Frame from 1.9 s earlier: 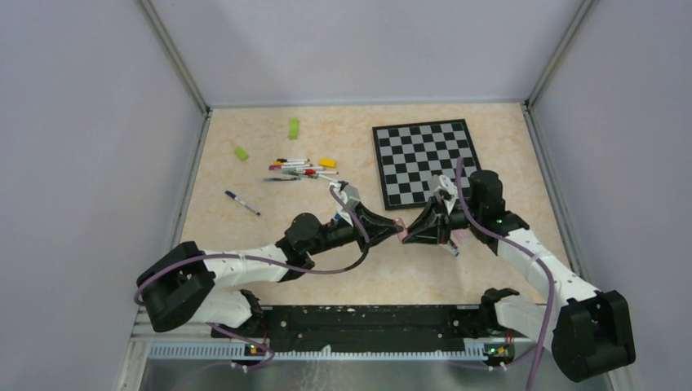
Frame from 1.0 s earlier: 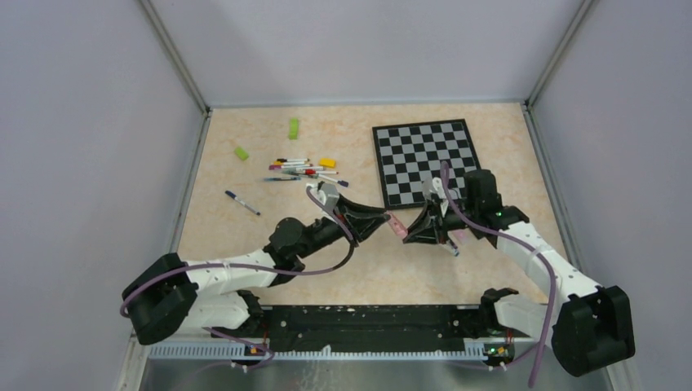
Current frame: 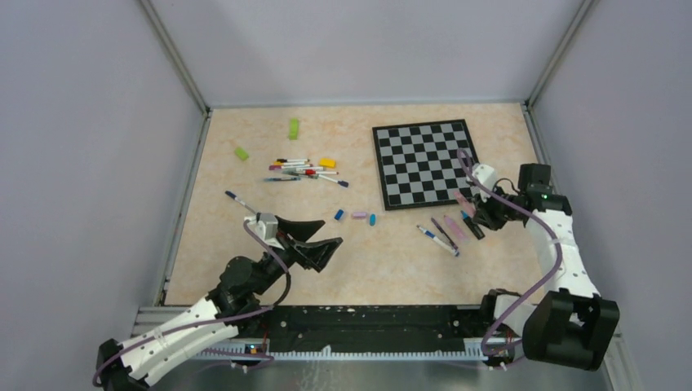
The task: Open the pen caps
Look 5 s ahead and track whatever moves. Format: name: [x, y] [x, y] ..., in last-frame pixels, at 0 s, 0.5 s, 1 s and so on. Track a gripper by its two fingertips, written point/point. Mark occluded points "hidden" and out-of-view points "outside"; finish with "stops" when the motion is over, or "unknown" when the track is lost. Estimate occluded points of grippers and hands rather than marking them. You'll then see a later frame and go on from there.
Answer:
pink highlighter: [466, 205] [486, 212] [490, 215] [496, 217] stops
white marker body: [245, 205] [245, 205] [245, 205] [245, 205] [245, 205] hidden [245, 205] [245, 205] [247, 206] [285, 204] [345, 218]
dark blue marker cap: [230, 194] [230, 194] [230, 194] [230, 194] [230, 194] [230, 194] hidden hidden hidden [291, 179] [346, 190]
robot's left gripper: [325, 221]/[341, 237] [323, 230]/[340, 243] [322, 231]/[340, 244] [322, 227]/[341, 240] [308, 211]/[336, 217] [260, 208]/[286, 197] [242, 208]/[259, 195] [243, 210]/[250, 204] [247, 205]/[247, 205] [279, 197]/[279, 197] [346, 218]/[346, 218]
robot's right gripper: [474, 218]/[476, 216] [499, 226]/[501, 224] [499, 228]/[502, 225] [489, 226]/[497, 220] [452, 200]/[459, 192] [451, 195]/[458, 187] [452, 196]/[460, 188] [452, 197]/[460, 189] [452, 197]/[461, 189] [447, 206]/[454, 197] [422, 229]/[425, 214]

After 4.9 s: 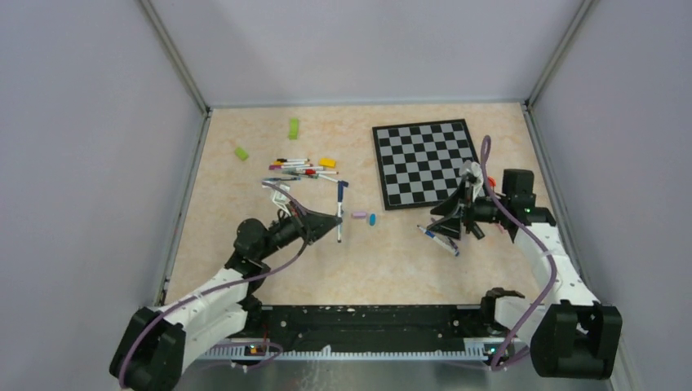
white marker body: [339, 219] [383, 212] [409, 207] [412, 211] [415, 218] [415, 220] [414, 220] [410, 217] [420, 203] [470, 189] [501, 194]
dark blue marker cap: [341, 191] [380, 184] [405, 181] [407, 185] [408, 194] [408, 196] [407, 195] [383, 141] [362, 150] [343, 208] [336, 232]
robot's left gripper: [340, 217]/[340, 217] [384, 209]/[384, 209] [412, 205]/[412, 205] [415, 206]/[419, 208] [392, 182]/[402, 198] [411, 193]/[418, 202] [416, 196]/[416, 196] [402, 153]/[402, 153] [373, 152]/[373, 152] [350, 219]/[350, 219] [344, 237]/[344, 237]
robot's right gripper: [427, 226]/[430, 212] [408, 230]/[409, 218] [407, 227]/[407, 219] [408, 222]/[408, 222] [409, 233]/[409, 232] [409, 234]/[409, 233] [409, 234]/[409, 233] [408, 234]/[407, 233] [420, 218]/[420, 217] [473, 205]/[474, 205] [504, 212]/[505, 212]

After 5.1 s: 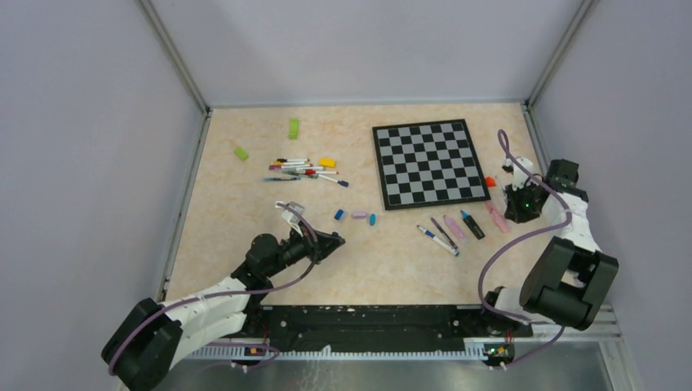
white marker body: [507, 198] [505, 202] [504, 210] stops
dark blue marker cap: [335, 235] [334, 235] [334, 235] [334, 235] [337, 236] [345, 237] [378, 231] hidden hidden hidden [383, 226]
robot's left gripper: [343, 238]/[343, 238] [342, 239]/[342, 239] [342, 238]/[342, 238] [342, 238]/[342, 238] [343, 240]/[343, 240] [352, 242]/[352, 242] [383, 238]/[383, 238] [390, 228]/[390, 228] [381, 227]/[389, 229] [369, 224]/[385, 229] [301, 197]/[328, 194]
robot's right gripper: [508, 215]/[509, 215] [511, 215]/[512, 215] [510, 223]/[512, 222] [508, 225]/[513, 223] [506, 218]/[515, 215] [487, 192]/[496, 188] [458, 202]/[468, 195] stops

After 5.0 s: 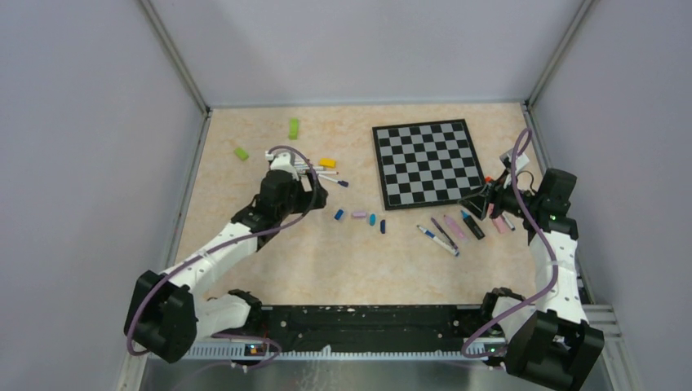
slim teal pen: hidden hidden [282, 179] [282, 179] [282, 179] [282, 181] [276, 189] [273, 199] [292, 204] [322, 205] [370, 212]
clear pen cap: hidden hidden hidden hidden hidden hidden hidden hidden [293, 190] [317, 189] [368, 190]
robot's left gripper: [299, 197]/[325, 193] [290, 186]/[315, 175] [274, 186]/[286, 175] [275, 183]/[283, 176] [276, 180]/[284, 174] [278, 184]/[284, 179] [277, 193]/[279, 192] [274, 204]/[274, 204] [291, 206]/[291, 206] [320, 208]/[320, 208] [374, 223]/[374, 223]
robot's right gripper: [459, 199]/[470, 191] [459, 199]/[470, 191] [459, 199]/[470, 191] [459, 199]/[470, 191] [459, 199]/[470, 191] [460, 199]/[470, 190] [460, 199]/[470, 190] [460, 199]/[471, 190] [456, 203]/[465, 193] [433, 221]/[437, 208] [420, 221]/[421, 210]

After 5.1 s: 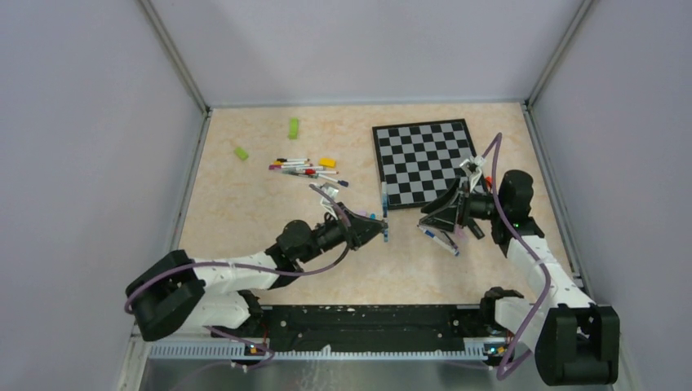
slim teal pen: [385, 214] [403, 216] [416, 218] [417, 223] [419, 228] [419, 228] [419, 228] [417, 225] [414, 221] [423, 238] [447, 226]
clear pen cap: [384, 191] [402, 194] [415, 197] [412, 203] [411, 210] hidden hidden hidden hidden hidden hidden
robot's left gripper: [387, 223]/[387, 223] [412, 224]/[412, 224] [418, 225]/[418, 225] [392, 220]/[408, 234] [387, 213]/[405, 226] [403, 204]/[421, 204] [410, 205]/[419, 203] [414, 204]/[415, 204] [404, 192]/[405, 191] [356, 160]/[357, 159] [358, 222]/[359, 222]
robot's right gripper: [419, 220]/[420, 210] [412, 214]/[414, 207] [410, 212]/[410, 211] [409, 221]/[409, 221] [413, 229]/[413, 228] [413, 227]/[413, 226] [413, 226]/[413, 226] [411, 226]/[411, 226] [404, 217]/[404, 217] [414, 236]/[414, 235] [439, 220]/[439, 220]

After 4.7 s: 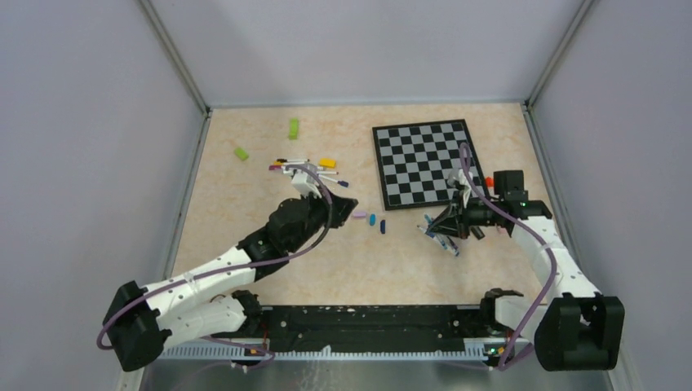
slim teal pen: [437, 232] [456, 221] [469, 221] [471, 250] [466, 267] [462, 272] stops
robot's left gripper: [355, 200]/[355, 200] [363, 238]/[363, 238] [359, 248]/[360, 248] [349, 247]/[349, 247] [339, 250]/[339, 250] [337, 248]/[345, 246] [336, 248]/[346, 246] [328, 230]/[351, 231] [306, 210]/[332, 212] [307, 198]/[327, 191] [321, 180]/[335, 171]
robot's right gripper: [428, 227]/[428, 227] [448, 214]/[449, 213] [465, 207]/[466, 206] [459, 238]/[460, 237] [459, 266]/[459, 265] [455, 270]/[456, 266] [455, 270]/[457, 263] [455, 268]/[457, 260] [447, 238]/[450, 229] [440, 210]/[445, 202] [439, 207]/[445, 199]

